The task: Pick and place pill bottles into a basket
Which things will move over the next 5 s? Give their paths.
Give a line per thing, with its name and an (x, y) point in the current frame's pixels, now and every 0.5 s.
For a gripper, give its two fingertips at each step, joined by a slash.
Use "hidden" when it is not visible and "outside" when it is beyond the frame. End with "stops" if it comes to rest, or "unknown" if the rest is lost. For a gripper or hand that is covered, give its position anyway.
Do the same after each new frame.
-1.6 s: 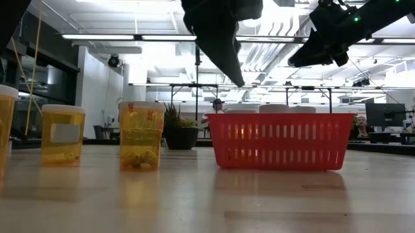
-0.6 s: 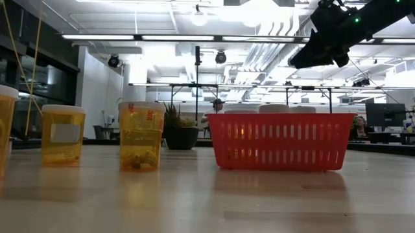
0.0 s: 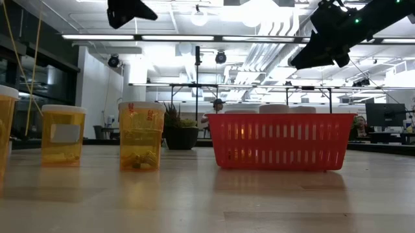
robot's left gripper: (157, 20)/outside (172, 17)/(174, 5) outside (154, 42)/(137, 18) (150, 42)/(128, 20) (142, 62)/(119, 32) (116, 69)/(97, 45) (92, 62)/(53, 35) (82, 86)/(36, 64) (91, 111)/(46, 98) (94, 114)/(48, 105)
robot's right gripper: (292, 65)/(296, 68) (293, 68)/(297, 70) (297, 73)/(300, 75) (299, 76)/(301, 78) (299, 76)/(302, 78) (299, 76)/(301, 78) (299, 76)/(301, 79) (302, 80)/(304, 82) (303, 81)/(305, 84) (304, 82)/(306, 84) (307, 85)/(309, 87)

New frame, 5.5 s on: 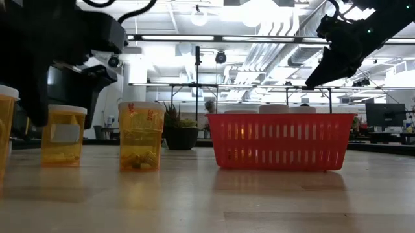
amber pill bottle with white cap and label: (63, 135) (63, 135) (63, 135) (63, 135) (64, 136) (74, 128) (94, 107) (120, 85) (165, 60) (197, 56) (217, 62)
robot's left gripper: (91, 130)/(46, 128) (94, 138)/(48, 140) (96, 138)/(53, 141) (96, 138)/(53, 141) (92, 138)/(59, 140) (91, 139)/(59, 140) (105, 117)/(75, 113) (139, 91)/(121, 83) (181, 63)/(170, 48) (212, 60)/(209, 45) (232, 64)/(232, 49)
robot's right gripper: (306, 85)/(308, 87) (307, 85)/(308, 87) (299, 51)/(298, 53) (307, 61)/(306, 62) (307, 62)/(307, 62) (307, 65)/(307, 65) (302, 75)/(302, 76) (303, 81)/(303, 81) (303, 81)/(303, 81) (304, 83)/(304, 83) (304, 85)/(304, 86)

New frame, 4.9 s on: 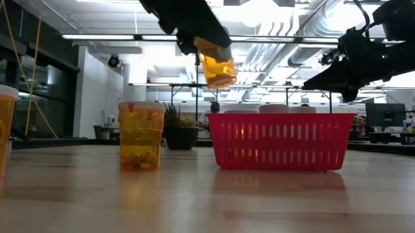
amber pill bottle with white cap and label: (215, 60) (228, 68) (230, 75) (221, 90) (281, 132) hidden hidden hidden hidden hidden hidden
robot's left gripper: (231, 60)/(231, 44) (242, 67)/(246, 50) (244, 70)/(247, 52) (244, 69)/(248, 51) (245, 65)/(247, 54) (243, 70)/(248, 56) (218, 76)/(226, 62) (198, 60)/(203, 44) (178, 73)/(184, 62) (164, 73)/(169, 63) (146, 53)/(146, 41)
robot's right gripper: (304, 85)/(304, 85) (304, 86)/(304, 86) (304, 86)/(304, 86) (304, 86)/(304, 86) (304, 86)/(304, 86) (304, 84)/(306, 87) (303, 47)/(298, 57) (298, 59)/(302, 61) (296, 19)/(291, 38) outside outside

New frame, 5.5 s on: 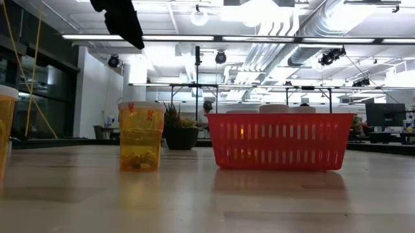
amber pill bottle with white cap and label: hidden hidden hidden hidden (411, 165) (356, 119) (288, 61) (219, 4) hidden hidden hidden
robot's left gripper: (144, 49)/(143, 36) (145, 48)/(142, 36) (145, 48)/(142, 36) (146, 48)/(143, 35) (145, 48)/(142, 34) (143, 48)/(140, 35) (143, 48)/(140, 34) (143, 48)/(140, 34) (141, 37)/(137, 22) (129, 12)/outside (118, 1)/outside
robot's right gripper: outside outside outside outside outside outside/(379, 166) (309, 34)/(290, 53) outside/(221, 17) outside outside outside

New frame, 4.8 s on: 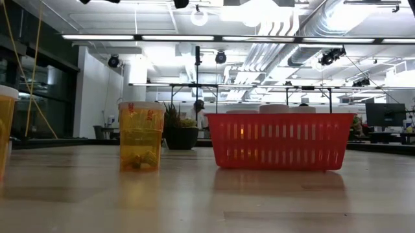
amber pill bottle with white cap and label: hidden (152, 2) (190, 2) (226, 12) (235, 26) (237, 32) stops
robot's left gripper: (120, 3)/outside (116, 1)/outside (117, 4)/outside outside (196, 11)/outside (221, 30)/outside (232, 47)/(232, 10) (242, 49)/(242, 12) (241, 53)/(241, 16) (243, 47)/(243, 13) (243, 43)/(242, 17)
robot's right gripper: outside outside outside (227, 3)/(227, 27) (228, 24)/(229, 44) (230, 31)/(231, 50) (232, 31)/(232, 51) stops

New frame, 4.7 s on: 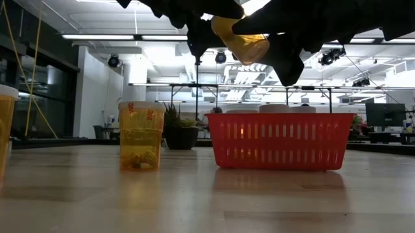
amber pill bottle with white cap and label: (239, 34) (239, 34) (244, 30) (245, 23) (246, 13) (248, 3) (233, 15) (232, 49) (231, 83) (236, 104) (241, 126)
robot's left gripper: (243, 45)/(242, 15) (244, 43)/(242, 16) (251, 29)/(251, 4) (250, 34)/(250, 10) (248, 17)/outside outside (236, 29)/(238, 3) (236, 54)/(237, 31) (239, 86)/(241, 69) (238, 93)/(241, 81) (237, 102)/(240, 91)
robot's right gripper: (234, 30)/(233, 51) (234, 29)/(233, 51) (235, 35)/(233, 64) (250, 60)/(248, 97) (252, 47)/(248, 84) (269, 56)/(271, 79) (272, 55)/(278, 71) (277, 74)/(286, 85) (279, 76)/(287, 88) (281, 79)/(289, 89) (283, 81)/(291, 91)

